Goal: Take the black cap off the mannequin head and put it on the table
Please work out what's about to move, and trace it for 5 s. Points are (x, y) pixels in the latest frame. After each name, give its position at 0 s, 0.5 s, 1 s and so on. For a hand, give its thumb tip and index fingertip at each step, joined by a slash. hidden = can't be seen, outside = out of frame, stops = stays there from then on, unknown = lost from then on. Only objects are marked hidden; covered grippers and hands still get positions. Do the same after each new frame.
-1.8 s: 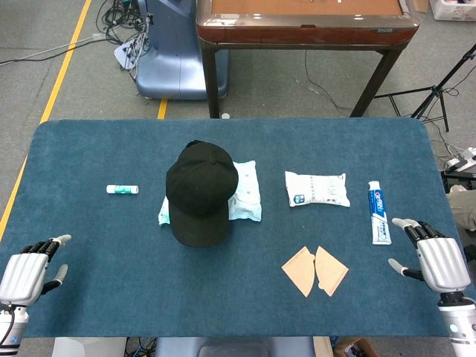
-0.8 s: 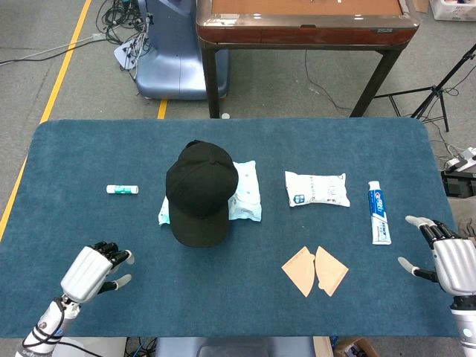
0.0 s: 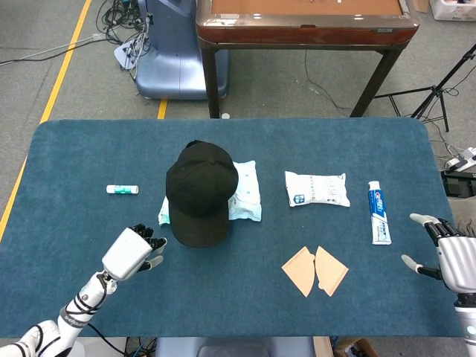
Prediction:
left hand: (162, 257)/(160, 252) (169, 248)/(165, 242) (176, 245)/(172, 240) (183, 244)/(178, 238) (186, 244)/(186, 231) (192, 247)/(195, 231) (193, 247)/(197, 232) (196, 246)/(202, 231) (195, 243)/(202, 228) stops

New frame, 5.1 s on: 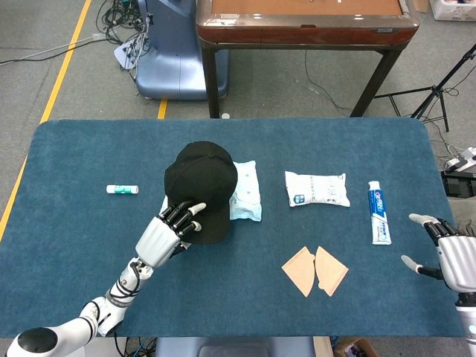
black cap: (200, 192) (200, 193) (201, 192) (203, 187) (205, 182) (207, 175) (209, 167) (209, 155) (200, 138) (154, 136) (132, 149)
left hand: (193, 240)/(199, 228) (192, 239)/(198, 228) (194, 237)/(200, 224) (199, 223)/(203, 211) (202, 213)/(206, 203) (207, 200)/(210, 191) (209, 187)/(213, 177) (204, 168)/(210, 158) (187, 145)/(189, 135) (141, 135)/(142, 125) (117, 147)/(117, 138)
right hand: (402, 256)/(409, 216) (400, 256)/(407, 216) (400, 257)/(407, 216) (399, 257)/(406, 216) (399, 256)/(405, 216) (399, 256)/(405, 216) (399, 256)/(405, 216) (399, 256)/(405, 216) (398, 257)/(404, 216) (396, 257)/(401, 216) (393, 256)/(398, 216)

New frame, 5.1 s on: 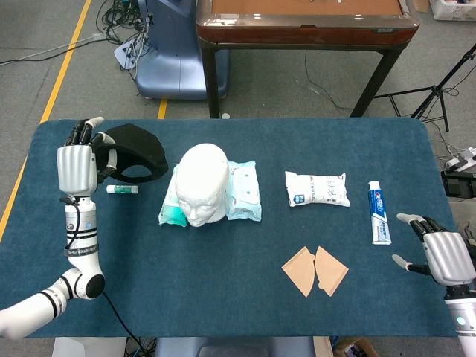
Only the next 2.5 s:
black cap: (129, 152) (115, 173) (112, 199) (108, 219) (107, 232) (106, 237)
left hand: (113, 150)/(114, 142) (101, 189)/(103, 181) (96, 230)/(98, 220) (90, 259)/(92, 241) (86, 280)/(87, 244) (84, 285)/(83, 257)

